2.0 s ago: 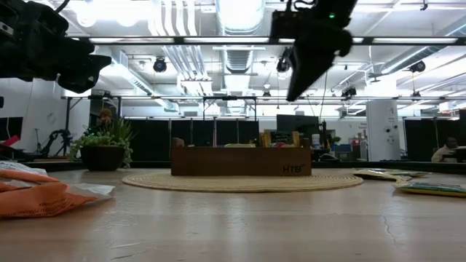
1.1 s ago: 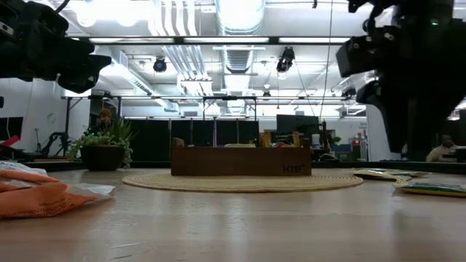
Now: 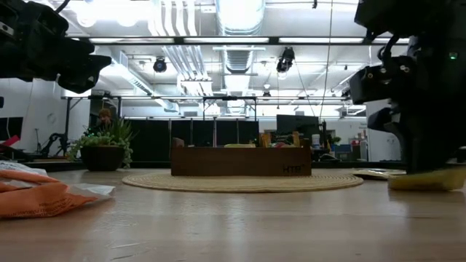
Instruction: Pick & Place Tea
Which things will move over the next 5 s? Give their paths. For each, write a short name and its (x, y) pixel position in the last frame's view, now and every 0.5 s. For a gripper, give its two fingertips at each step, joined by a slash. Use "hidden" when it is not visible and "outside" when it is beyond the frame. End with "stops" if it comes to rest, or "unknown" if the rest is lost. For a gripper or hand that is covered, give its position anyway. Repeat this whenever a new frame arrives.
yellow tea packet: (428, 180) (313, 127) (258, 108) (244, 124) (242, 140) (240, 149) (239, 153) stops
robot's right gripper: (421, 200)/(419, 199) (311, 123)/(311, 123) (260, 98)/(259, 98) (244, 115)/(244, 115) (243, 128)/(243, 128) (238, 141)/(238, 140) (237, 142)/(237, 142) (238, 130)/(236, 119) (242, 119)/(241, 103) (281, 82)/(284, 71) (341, 88)/(344, 87)

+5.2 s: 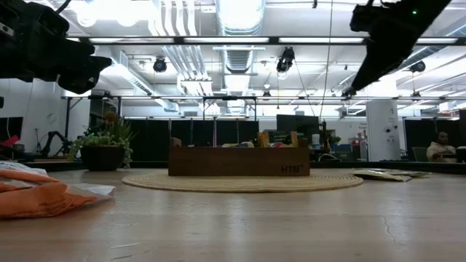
yellow tea packet: (381, 175) (381, 175) (381, 175) (382, 175) (382, 174) (368, 164) (328, 138) (288, 127) (248, 116) (235, 126) (239, 147)
robot's right gripper: (354, 88)/(356, 89) (367, 110)/(366, 112) (368, 135)/(372, 136) (367, 163)/(373, 161) (376, 179)/(377, 177) (368, 163)/(368, 163) (319, 126)/(319, 126) (266, 93)/(266, 93) (240, 106)/(240, 106) (229, 121)/(229, 121) (238, 127)/(238, 127)

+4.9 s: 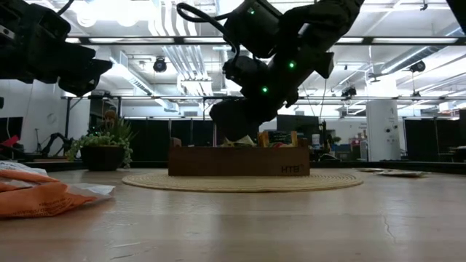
robot's right gripper: (238, 127)/(238, 127) (237, 130)/(237, 130) (240, 134)/(244, 129) (256, 108)/(261, 101) (310, 103)/(312, 96) (348, 96)/(351, 93) (384, 117)/(389, 117) (391, 129)/(397, 128) (404, 149)/(412, 147) (387, 155)/(397, 154) (393, 183)/(402, 178)

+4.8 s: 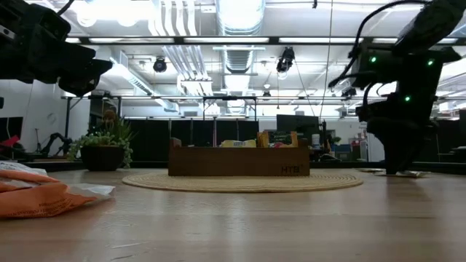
yellow tea packet: (401, 174) (395, 172) (387, 168) (366, 156) (336, 138) (306, 120) (261, 101) (246, 119) (243, 125) (239, 133) (234, 141)
robot's right gripper: (392, 175)/(400, 172) (388, 178)/(395, 175) (386, 173)/(387, 173) (379, 168)/(380, 168) (339, 134)/(340, 134) (299, 120)/(301, 121) (256, 99)/(258, 99) (244, 116)/(246, 116) (236, 120)/(238, 120) (237, 128)/(239, 128) (229, 132)/(231, 133)

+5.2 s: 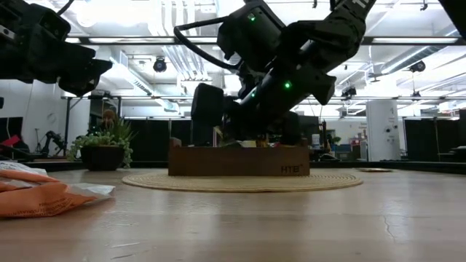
yellow tea packet: (233, 143) (229, 142) (237, 146) (237, 146) (238, 146) (244, 147) (250, 148) stops
wooden tea box: (239, 160) (237, 160) (237, 160) (237, 160) (239, 160) (245, 160) (252, 161) stops
round woven placemat: (242, 181) (242, 181) (242, 181) (242, 181) (244, 181) (253, 182) (262, 182) (265, 184) stops
robot's right gripper: (226, 135)/(228, 135) (219, 131)/(233, 134) (227, 120)/(245, 120) (218, 119)/(228, 118) (227, 125)/(227, 125) (230, 148)/(230, 148) (245, 158)/(246, 158) (241, 137)/(241, 137) (254, 131)/(254, 131) (260, 148)/(260, 148) (262, 159)/(262, 159)

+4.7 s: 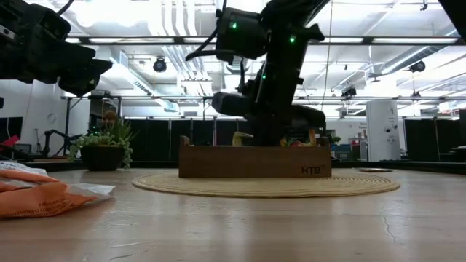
robot's right gripper: (261, 161)/(261, 161) (256, 149)/(256, 149) (254, 147)/(254, 147) (231, 116)/(231, 116) (250, 90)/(250, 90) (294, 64)/(294, 64) (308, 50)/(308, 50) (354, 73)/(355, 73) (379, 74)/(379, 74) (384, 91)/(384, 91) (379, 117)/(379, 117)

